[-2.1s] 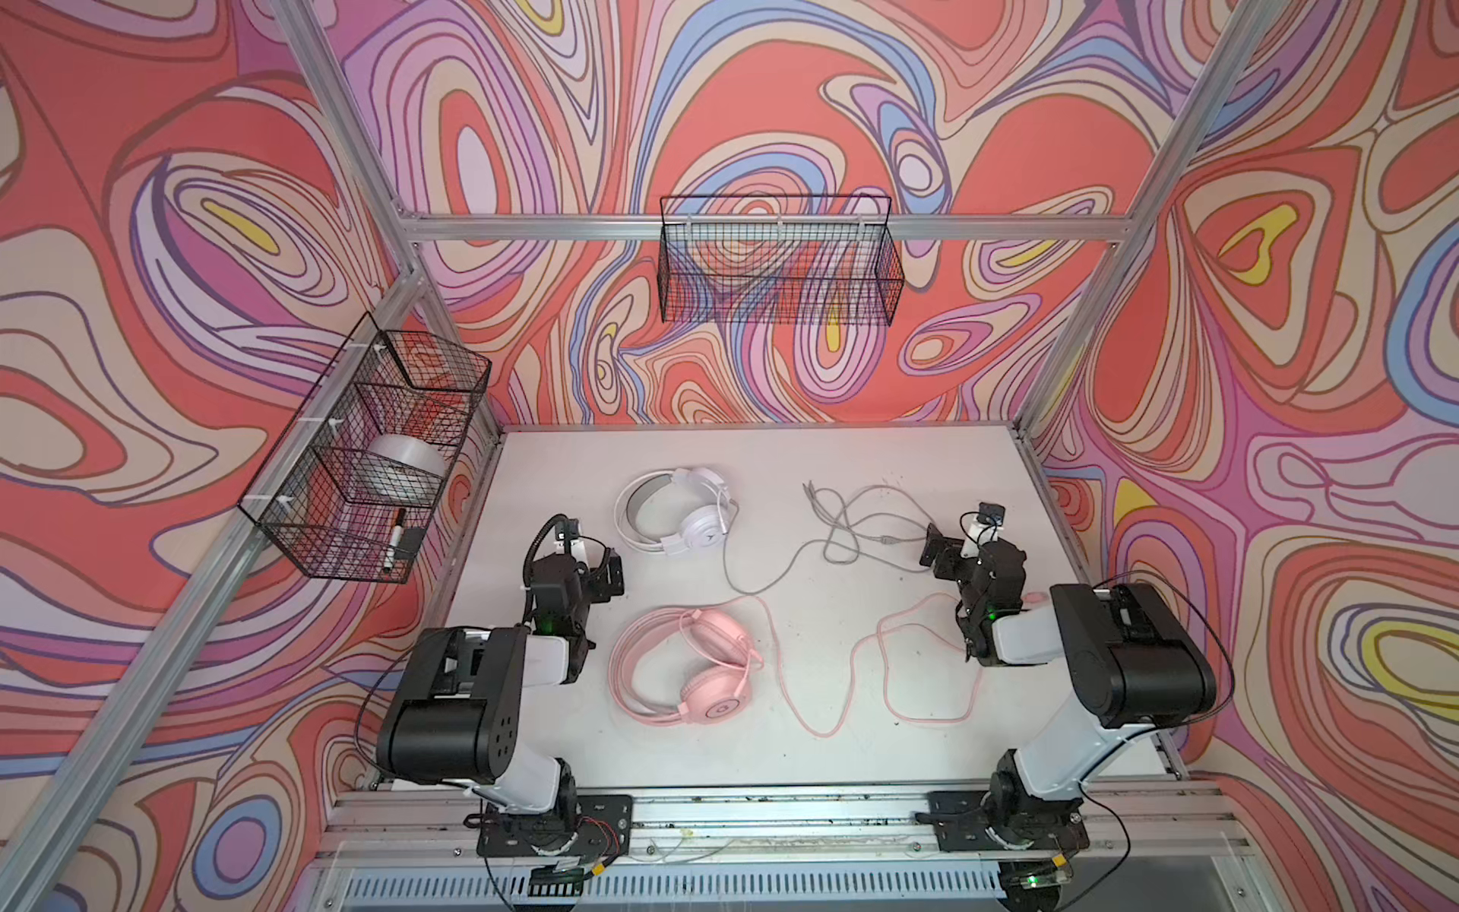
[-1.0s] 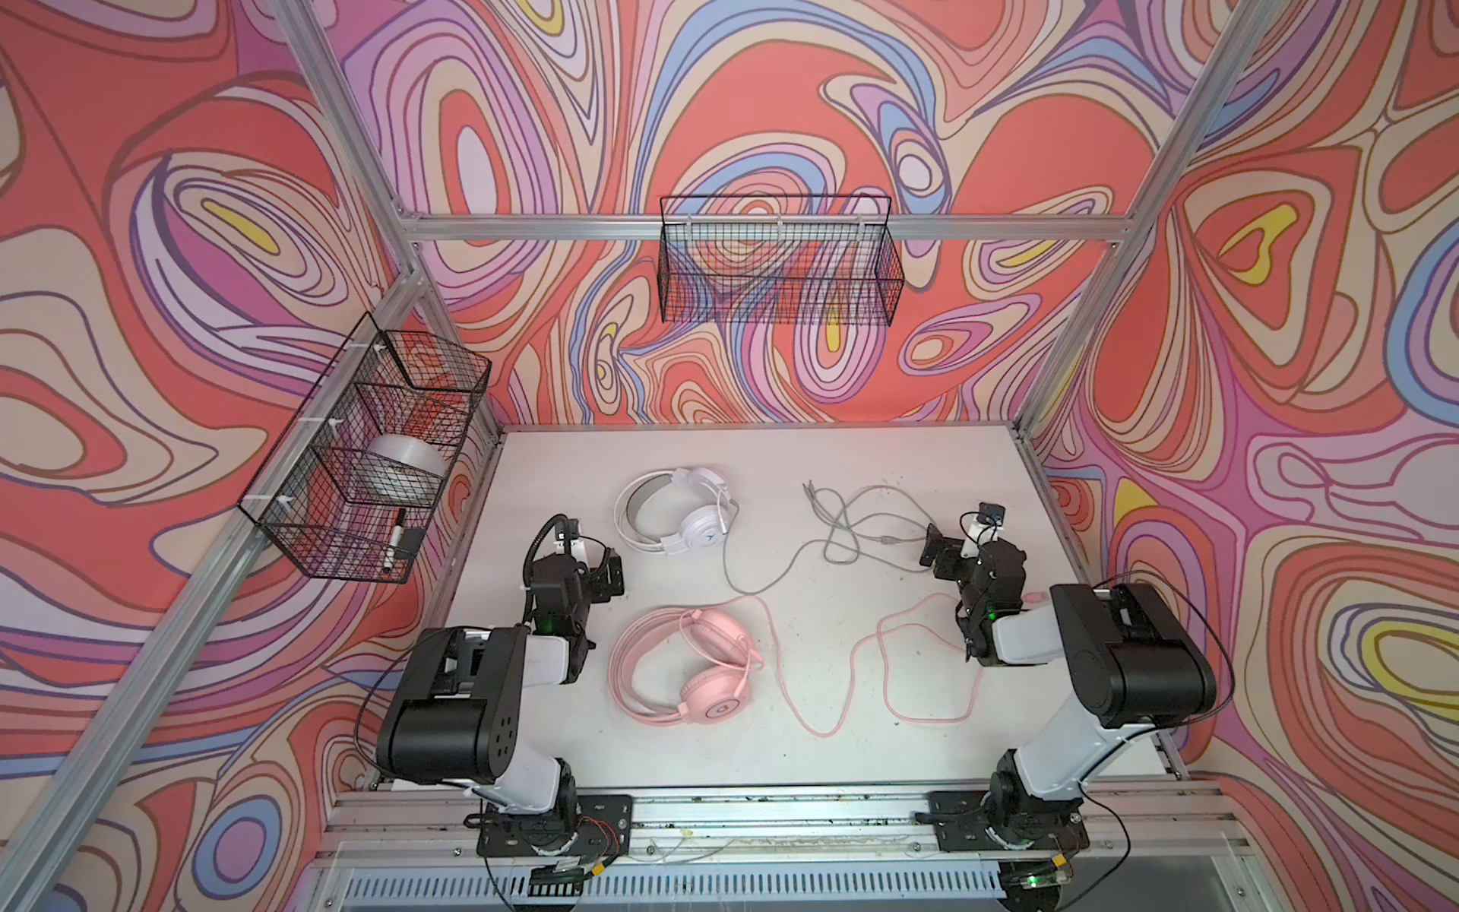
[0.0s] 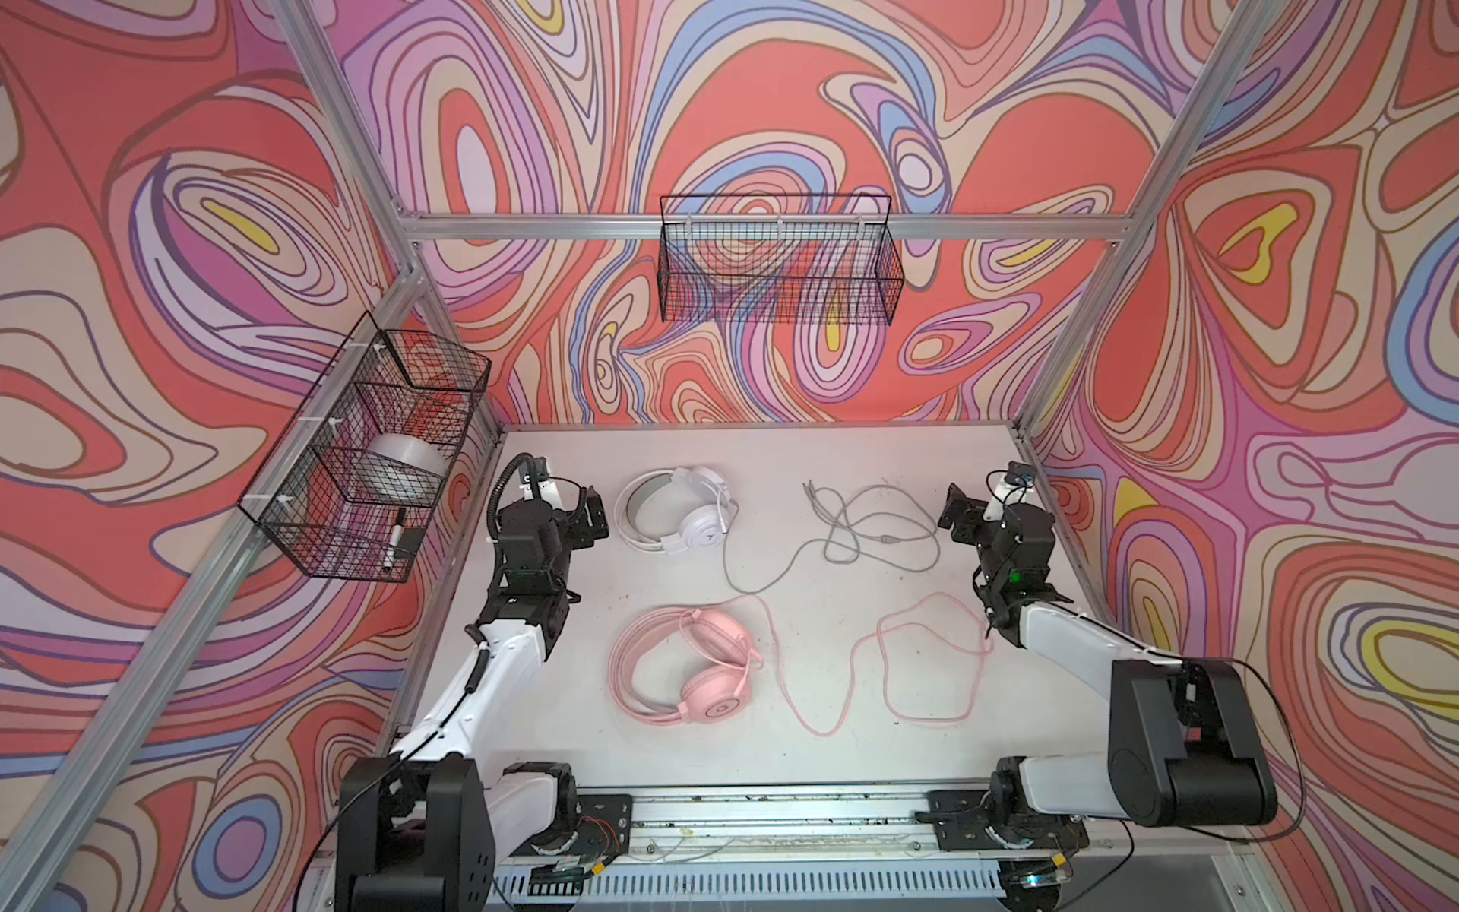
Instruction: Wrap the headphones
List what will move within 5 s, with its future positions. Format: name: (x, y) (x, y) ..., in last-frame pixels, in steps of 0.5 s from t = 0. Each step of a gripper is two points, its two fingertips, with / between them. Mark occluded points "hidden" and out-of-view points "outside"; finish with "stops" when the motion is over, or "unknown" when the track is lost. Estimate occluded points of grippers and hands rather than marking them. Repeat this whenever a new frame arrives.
pink wired headphones: (691, 663) (691, 663) (691, 663) (691, 663) (691, 663) (693, 662) (699, 657) (707, 646) (727, 606) (737, 570) (738, 536)
robot's left gripper: (532, 499)/(593, 491) (555, 524)/(618, 511) (577, 622)/(635, 596) (601, 682)/(653, 660) (604, 700)/(649, 681) (615, 695)/(643, 683) (627, 684)/(629, 683) (632, 669)/(635, 669) (653, 612)/(656, 611) (661, 587)/(664, 586) (666, 549)/(669, 548)
robot's right gripper: (951, 488)/(1005, 499) (949, 490)/(1007, 502) (930, 517)/(985, 524) (919, 525)/(972, 532) (914, 534)/(967, 540) (906, 541)/(959, 547) (898, 546)/(951, 548) (884, 550)/(936, 548) (856, 561)/(901, 554) (823, 578)/(861, 572) (785, 611)/(815, 603)

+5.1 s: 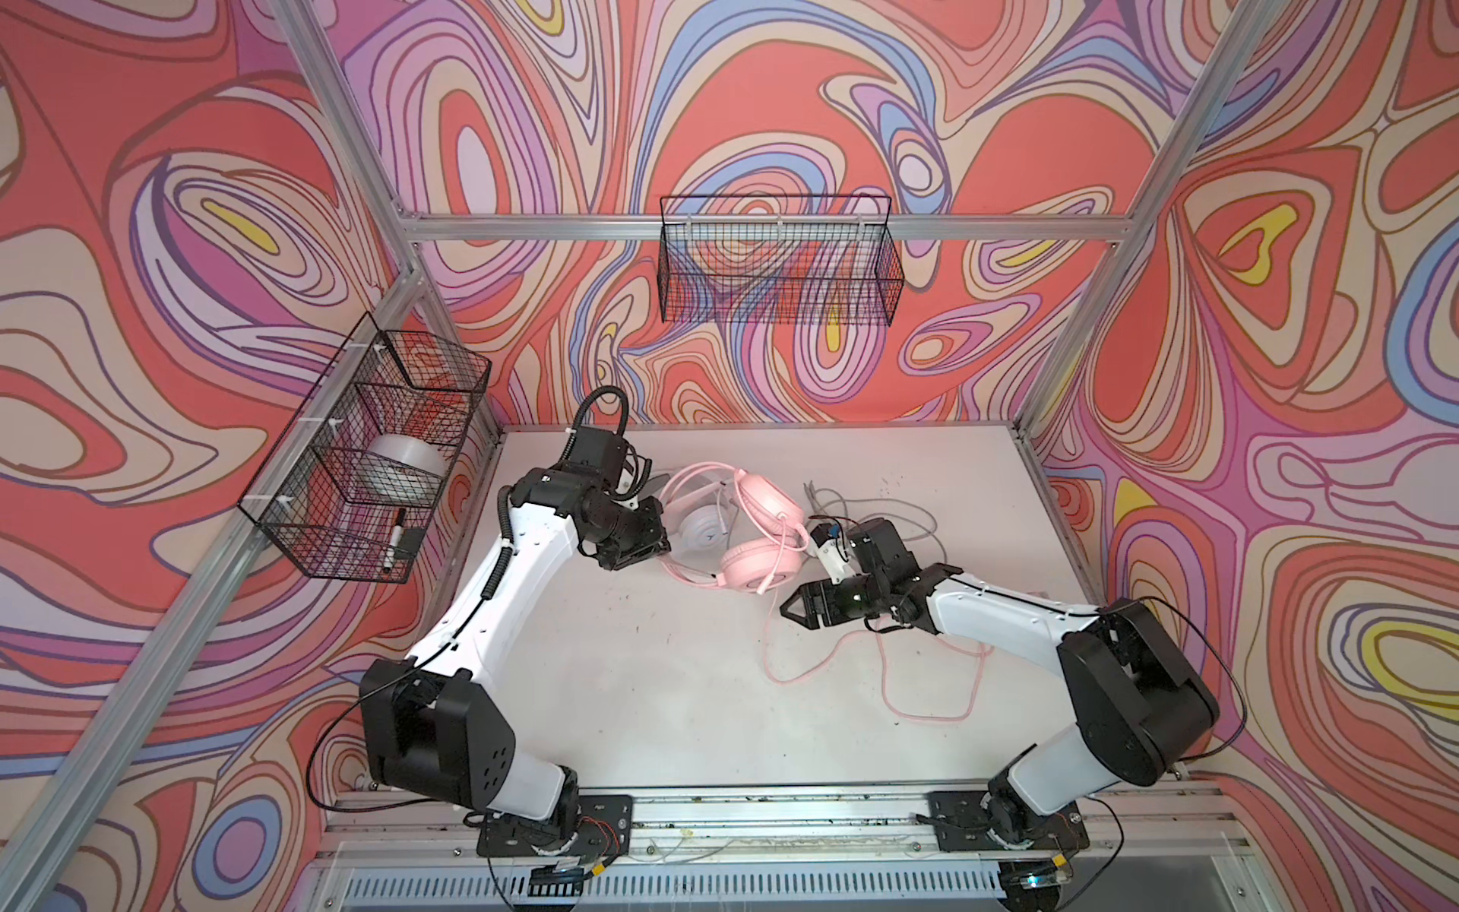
pink wired headphones: (739, 529) (739, 518) (731, 501) (723, 492) (710, 485) (697, 478) (692, 477) (689, 478) (687, 483) (690, 496) (701, 513)
robot's left gripper: (666, 549)/(669, 548) (666, 541)/(668, 539) (664, 531)/(666, 529) (657, 524)/(659, 522) (641, 520)/(643, 518) (632, 516)/(634, 514) (630, 514)/(632, 512) (627, 517)/(630, 515) (624, 523)/(627, 521) (618, 534)/(620, 532) (628, 544)/(630, 543)
robot's right gripper: (781, 611)/(811, 604) (763, 630)/(789, 622) (749, 635)/(768, 628) (749, 646)/(763, 640) (753, 655)/(766, 647) (760, 661)/(771, 653) (760, 656)/(767, 651) (770, 668)/(771, 667) (767, 661)/(768, 660) (750, 650)/(750, 648) (738, 631)/(738, 629)

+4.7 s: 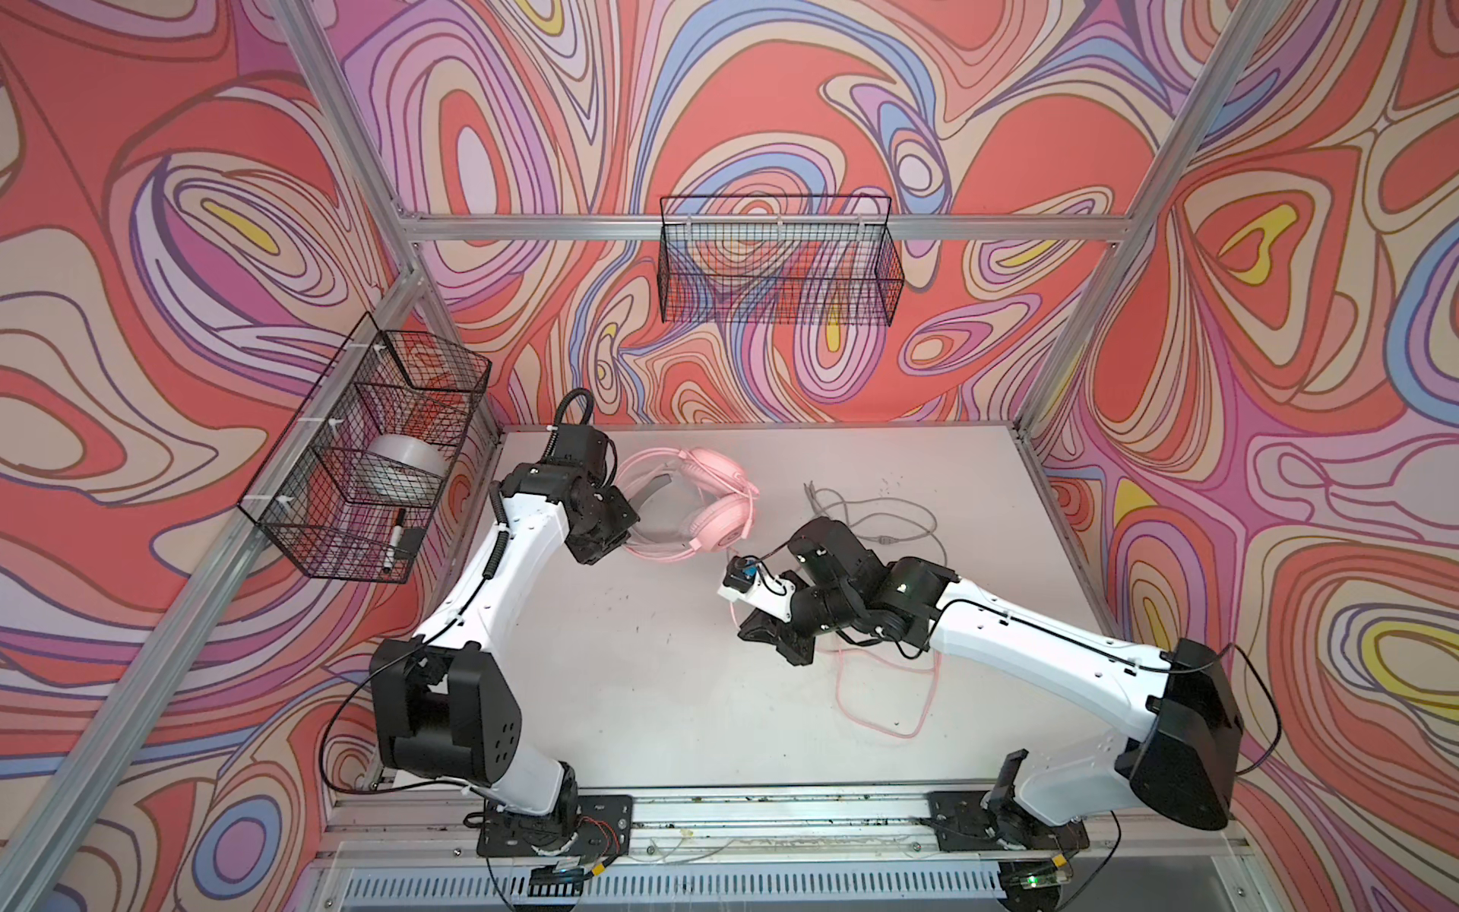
pink wired headphones: (693, 502) (707, 520) (716, 543) (728, 565) (741, 584) (741, 596) (737, 605) (738, 608) (737, 603) (740, 579) (743, 551)
robot's left gripper: (622, 540)/(624, 538) (631, 549)/(634, 548) (634, 562)/(636, 562) (650, 572)/(653, 572) (665, 584)/(668, 584) (664, 588)/(667, 588) (663, 597)/(666, 597) (665, 600)/(668, 600) (665, 601)/(668, 601) (663, 588)/(666, 588) (671, 557)/(673, 556)
robot's right gripper: (741, 636)/(742, 633) (735, 632)/(735, 630) (737, 637)/(737, 635) (747, 603)/(747, 601) (771, 566)/(771, 564) (788, 548)/(788, 547) (786, 547)/(786, 545) (778, 560)/(781, 556) (793, 561)/(803, 550) (821, 573)/(836, 564) (815, 584)/(832, 582)

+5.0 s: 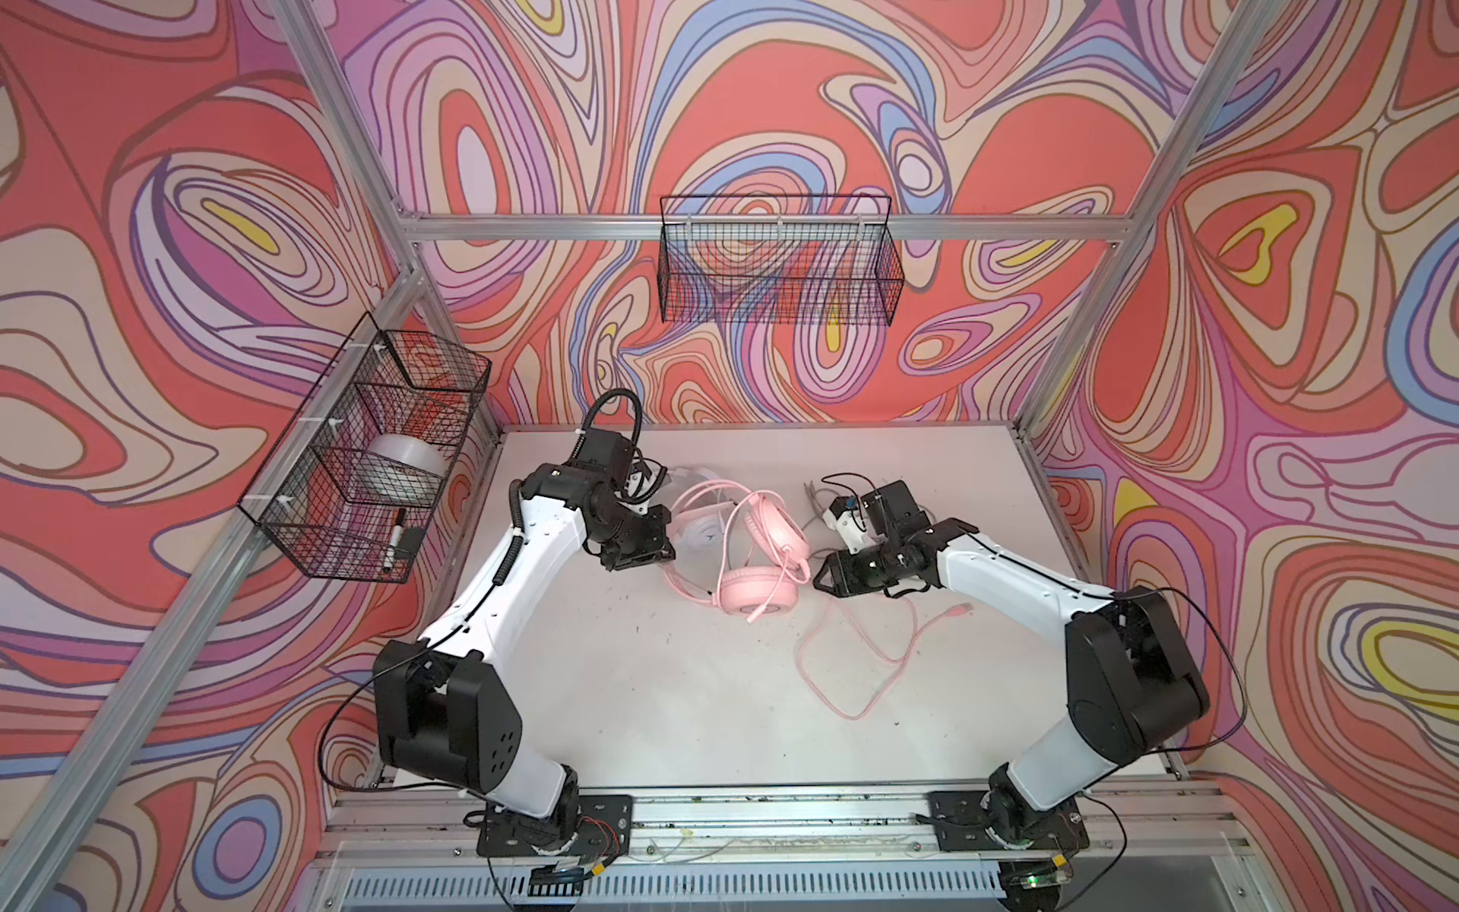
pink wired headphones: (743, 552) (741, 543) (733, 537) (727, 531) (727, 531) (727, 528) (727, 518) (722, 507) (713, 500) (706, 504) (703, 524)
robot's left gripper: (671, 557)/(673, 556) (669, 549)/(672, 548) (653, 545)/(656, 543) (655, 543)/(658, 542) (657, 544)/(660, 543) (657, 542)/(659, 541) (658, 535)/(661, 533) (651, 535)/(653, 534) (645, 532)/(647, 531) (636, 538)/(638, 536) (627, 542)/(630, 540)
robot's right gripper: (815, 584)/(833, 581) (832, 595)/(850, 594) (887, 620)/(905, 620) (824, 584)/(848, 580) (779, 578)/(799, 571) (767, 581)/(781, 577) (778, 612)/(787, 610) (793, 614)/(794, 614) (793, 618)/(794, 617) (770, 622)/(771, 620) (752, 620)/(753, 618)

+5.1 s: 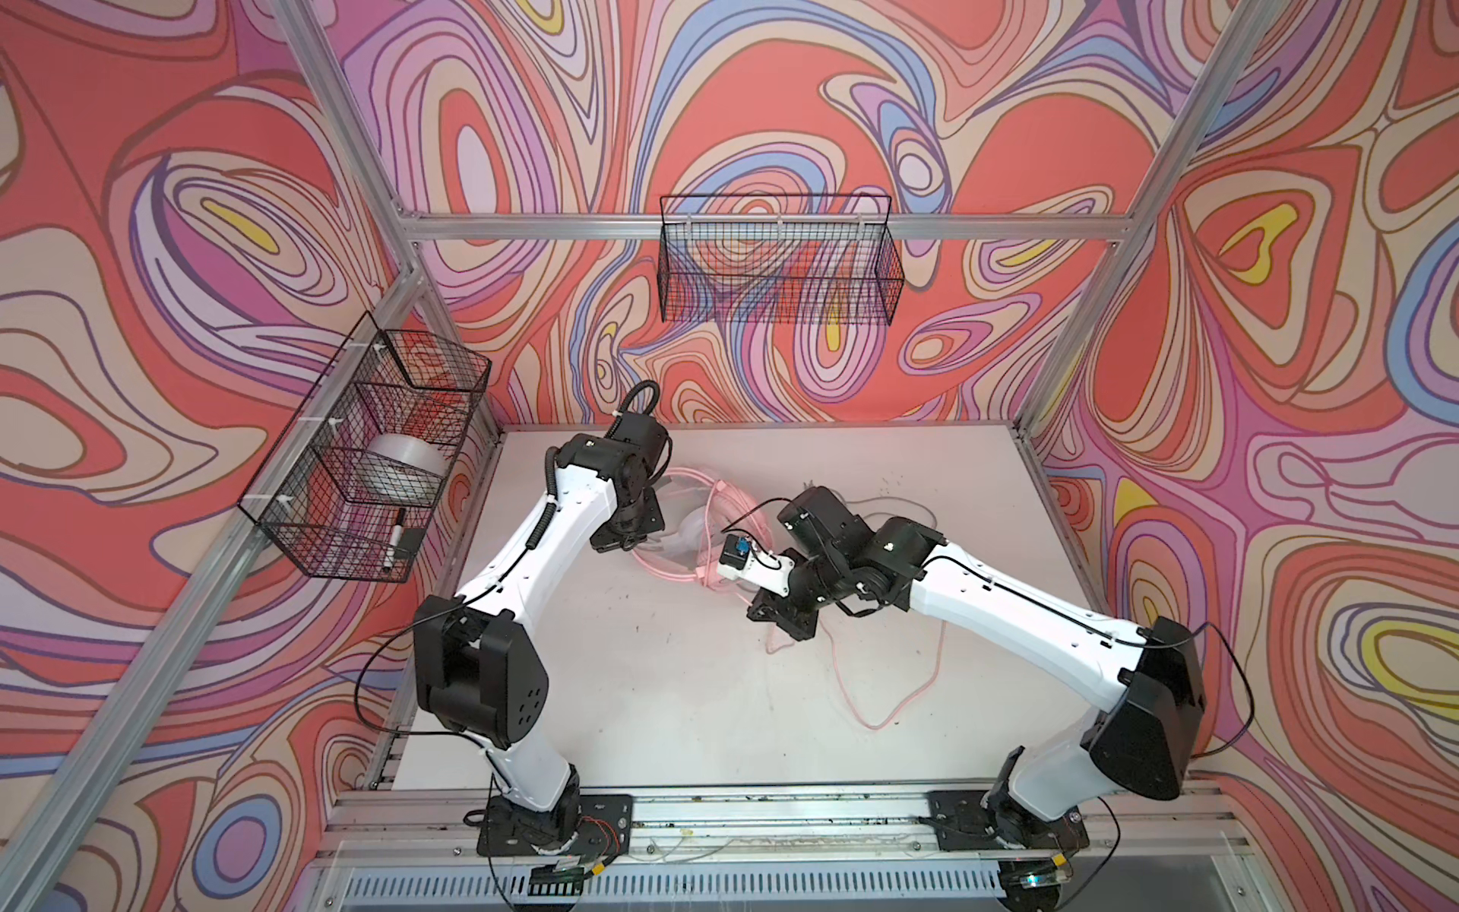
pink wired headphones: (702, 529) (708, 546) (722, 563) (736, 579) (736, 591) (734, 602) (736, 597) (736, 587) (736, 576) (736, 565) (737, 554)
robot's left gripper: (627, 540)/(630, 539) (628, 544)/(631, 544) (648, 554)/(651, 554) (666, 562)/(669, 563) (666, 565)/(669, 565) (665, 576)/(667, 577) (664, 579)/(667, 579) (661, 584)/(663, 584) (661, 578)/(664, 578) stops
robot's right gripper: (751, 617)/(751, 615) (761, 607)/(762, 605) (768, 583)/(769, 581) (765, 561)/(766, 558) (774, 543)/(776, 534) (778, 548)/(782, 539) (779, 550)/(788, 537) (788, 559)/(805, 544) (798, 577)/(822, 561) (822, 599)/(851, 590) (833, 641)/(859, 639)

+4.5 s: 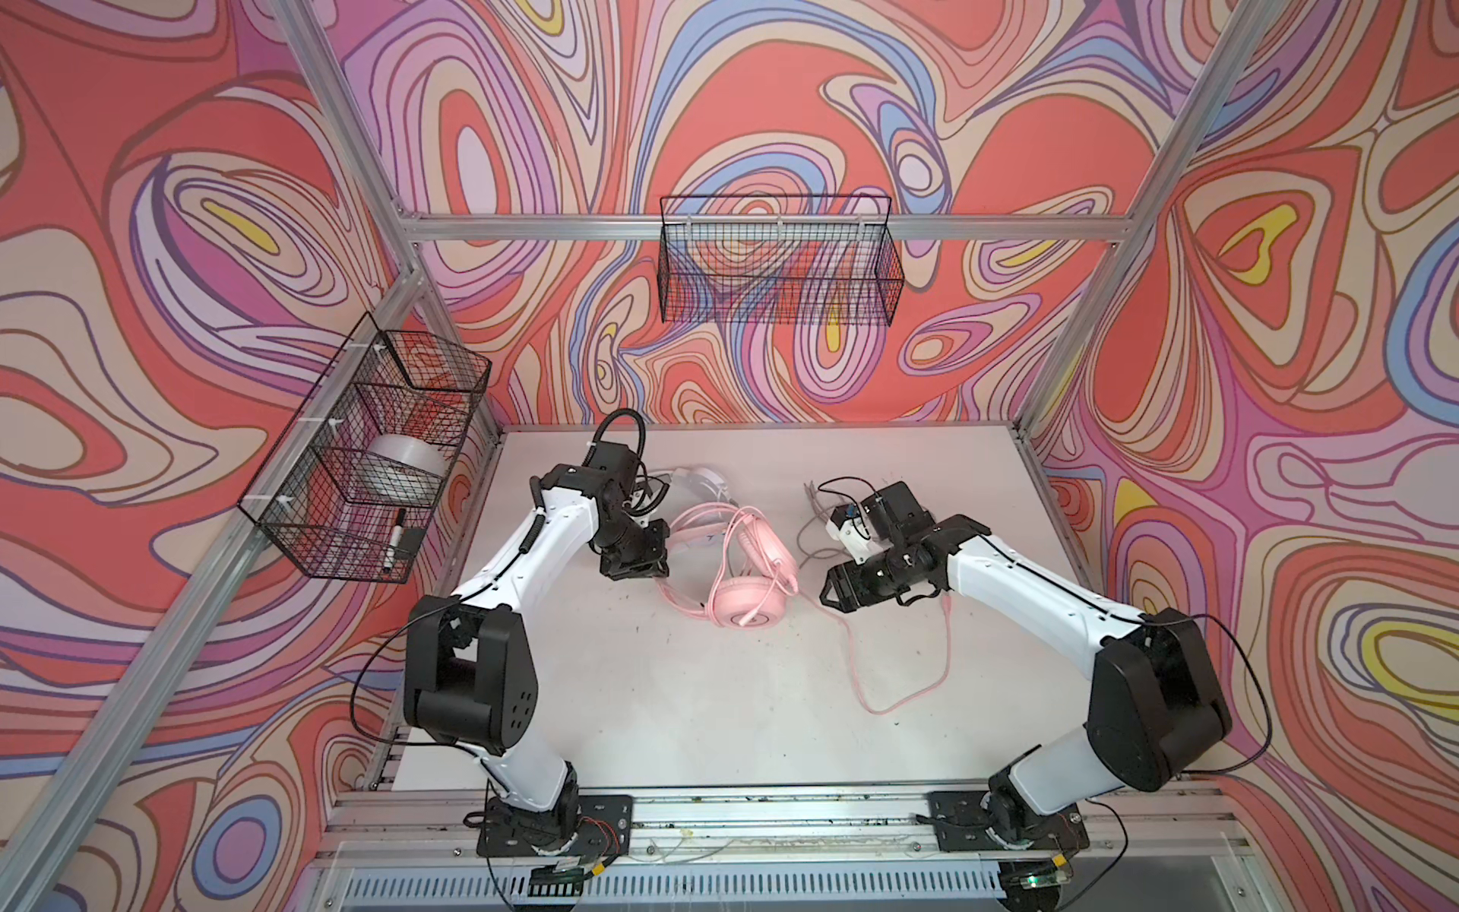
pink wired headphones: (736, 565) (737, 554) (738, 543) (735, 525) (719, 508) (705, 515) (701, 527) (709, 550) (716, 574) (723, 593) (728, 606)
robot's left gripper: (665, 574)/(667, 573) (668, 571)/(670, 570) (670, 566)/(673, 565) (666, 552)/(669, 551) (649, 536)/(652, 534) (631, 541)/(634, 539) (626, 549)/(629, 548) (633, 556)/(636, 555) (645, 562)/(647, 562) (653, 571)/(655, 571) (657, 576)/(660, 576)
robot's right gripper: (822, 599)/(851, 590) (833, 641)/(859, 639) (843, 646)/(844, 646) (825, 638)/(826, 638) (804, 634)/(805, 632) (777, 612)/(778, 611) (757, 610)/(758, 609) (746, 594)/(746, 592) (769, 567)/(770, 566) (768, 553)/(768, 551) (768, 551)/(772, 546)

